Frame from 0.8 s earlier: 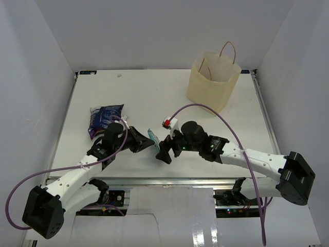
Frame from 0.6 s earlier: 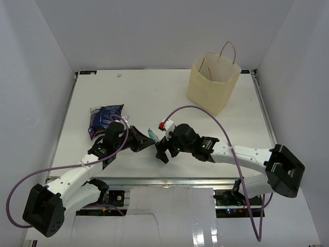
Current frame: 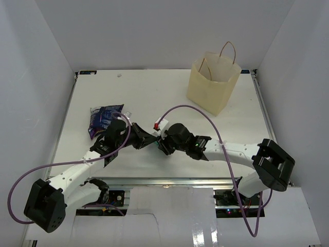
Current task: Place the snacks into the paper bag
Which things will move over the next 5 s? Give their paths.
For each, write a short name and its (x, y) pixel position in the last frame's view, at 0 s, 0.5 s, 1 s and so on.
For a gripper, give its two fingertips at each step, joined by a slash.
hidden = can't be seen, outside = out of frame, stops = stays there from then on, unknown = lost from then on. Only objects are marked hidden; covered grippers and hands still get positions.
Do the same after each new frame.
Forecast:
teal snack packet: (158, 143) (160, 137) (157, 105) (208, 45) (220, 56) hidden hidden hidden hidden hidden hidden
purple snack bag: (106, 120) (106, 120) (106, 120) (106, 120) (106, 120) (106, 120) (106, 120) (107, 118) (117, 135) (136, 138) (135, 138)
robot's left gripper: (156, 139)/(157, 138) (143, 128)/(148, 124) (121, 146)/(129, 139) (116, 148)/(125, 139) (116, 150)/(125, 138) (115, 135)/(126, 123) (109, 135)/(115, 121) (113, 123)/(113, 123) (124, 125)/(124, 125) (140, 132)/(140, 132) (142, 132)/(142, 132)
robot's right gripper: (159, 147)/(162, 143) (165, 140)/(166, 138) (168, 103)/(168, 101) (220, 46)/(222, 45) (224, 64)/(226, 64) (225, 65)/(238, 56) (218, 105)/(225, 91) (203, 125)/(203, 109) (181, 139)/(176, 119) (151, 154)/(150, 135) (142, 145)/(145, 126)

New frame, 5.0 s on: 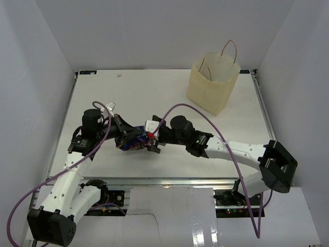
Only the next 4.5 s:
purple snack bag: (135, 138) (135, 140) (150, 135) (170, 83) (222, 20) (221, 34) (214, 48) (210, 68) (217, 72) (218, 73)
robot's left gripper: (142, 132)/(142, 132) (143, 131)/(143, 131) (132, 113)/(138, 110) (128, 135)/(135, 131) (127, 141)/(134, 137) (126, 143)/(133, 138) (126, 143)/(133, 138) (126, 143)/(133, 138) (119, 135)/(130, 131) (114, 133)/(127, 130)
robot's right gripper: (143, 145)/(146, 126) (141, 140)/(141, 136) (155, 135)/(155, 131) (177, 88)/(179, 84) (230, 17)/(234, 15) (223, 45)/(227, 44) (218, 50)/(221, 49) (213, 55)/(220, 52) (224, 64)/(239, 52) (218, 122)/(231, 115)

